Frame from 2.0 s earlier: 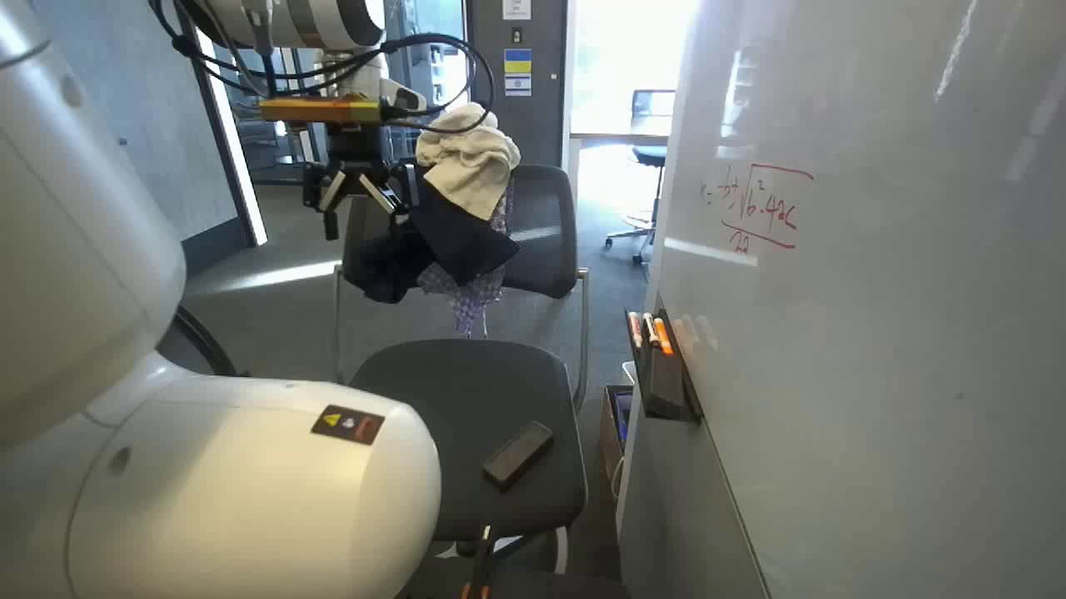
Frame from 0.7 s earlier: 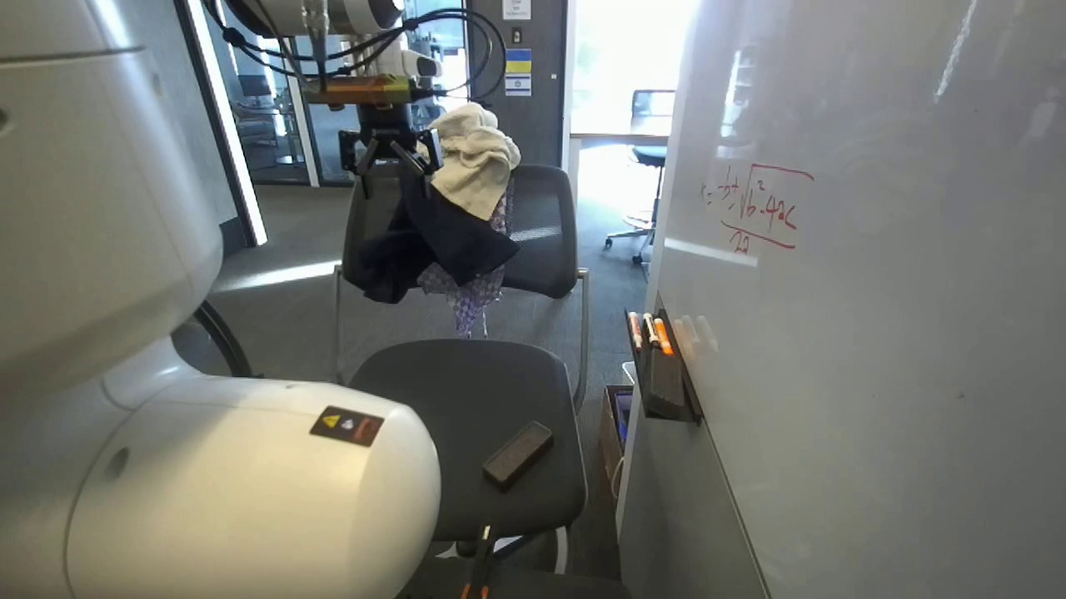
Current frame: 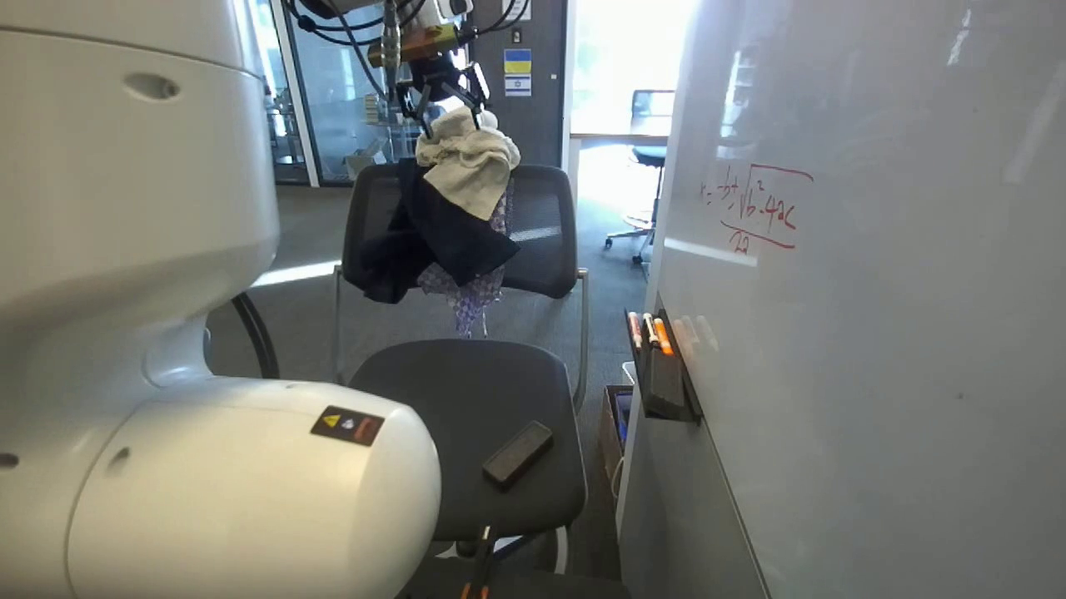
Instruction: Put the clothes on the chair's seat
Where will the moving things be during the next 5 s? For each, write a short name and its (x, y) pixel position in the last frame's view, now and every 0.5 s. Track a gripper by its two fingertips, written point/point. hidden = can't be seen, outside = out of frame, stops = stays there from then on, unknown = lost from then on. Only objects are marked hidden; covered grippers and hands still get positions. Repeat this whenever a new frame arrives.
cream cloth: (468, 158) (468, 158) (469, 162) (470, 167) (471, 171) (470, 169) (448, 159) (420, 201) (404, 292) (403, 373) (411, 404)
gripper: (478, 129)/(434, 139) (476, 124)/(436, 134) (479, 126)/(453, 138) (475, 143)/(464, 148) (478, 149)/(463, 155) (472, 148)/(469, 150) (459, 102)/(455, 102) (432, 106)/(426, 106) (401, 223)/(397, 223) (397, 306)/(391, 305) (433, 272)/(403, 268)

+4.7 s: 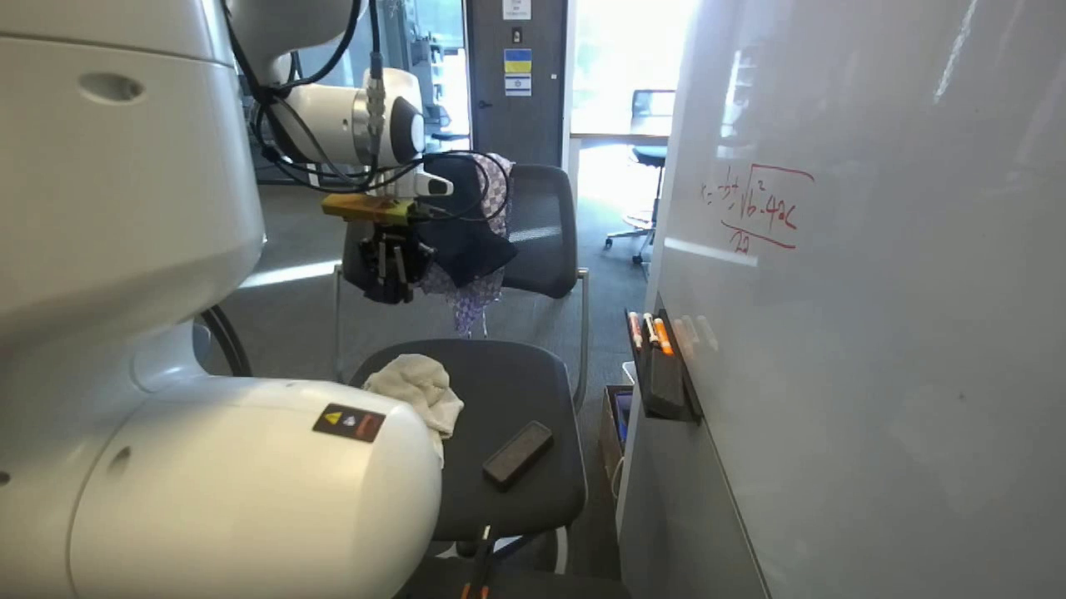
purple patterned cloth: (471, 250) (471, 250) (471, 250) (471, 250) (471, 250) (470, 251) (470, 252) (470, 255) (478, 248) (486, 229) (480, 211)
gripper: (409, 302)/(392, 299) (452, 222)/(413, 217) (467, 170)/(428, 171) (483, 189)/(448, 190) (496, 195)/(464, 195) (490, 196)/(457, 192) (488, 217)/(463, 211) (481, 228)/(476, 226) (471, 218)/(468, 217) (474, 171)/(470, 170) (443, 147)/(440, 145)

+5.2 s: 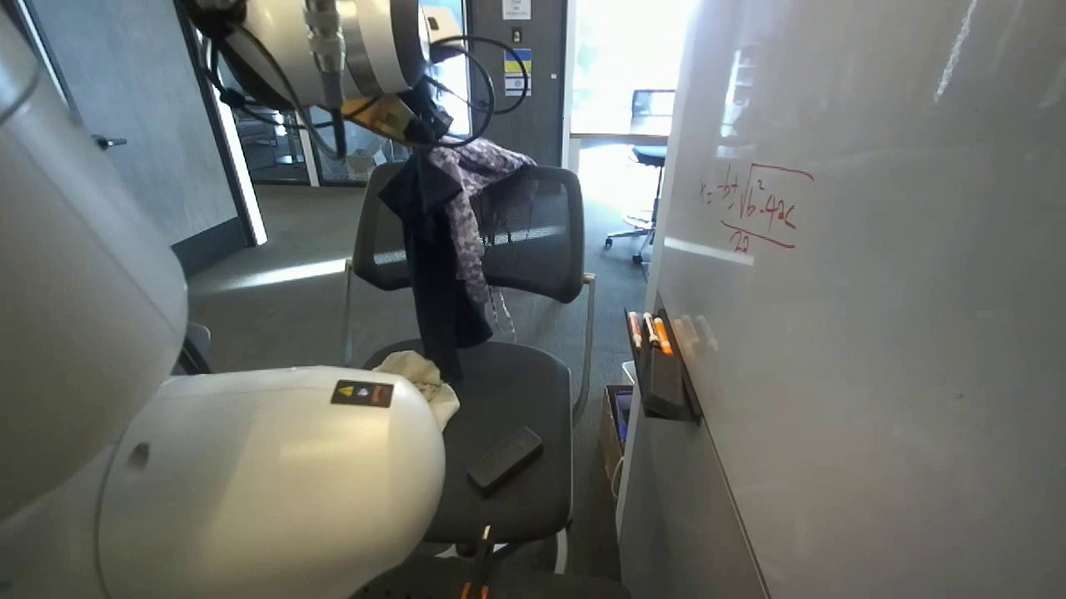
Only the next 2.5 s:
dark navy garment: (435, 255) (426, 272) (379, 285) (355, 305) (360, 331) (367, 355)
purple patterned cloth: (475, 206) (450, 220) (408, 265) (397, 307) (409, 335) (417, 362)
black whiteboard eraser: (505, 461) (492, 466) (479, 470) (465, 472) (452, 473) (442, 473)
gripper: (427, 148)/(424, 147) (418, 110)/(413, 108) (372, 125)/(367, 123) (366, 205)/(361, 204) (373, 254)/(369, 253) (388, 301)/(381, 300)

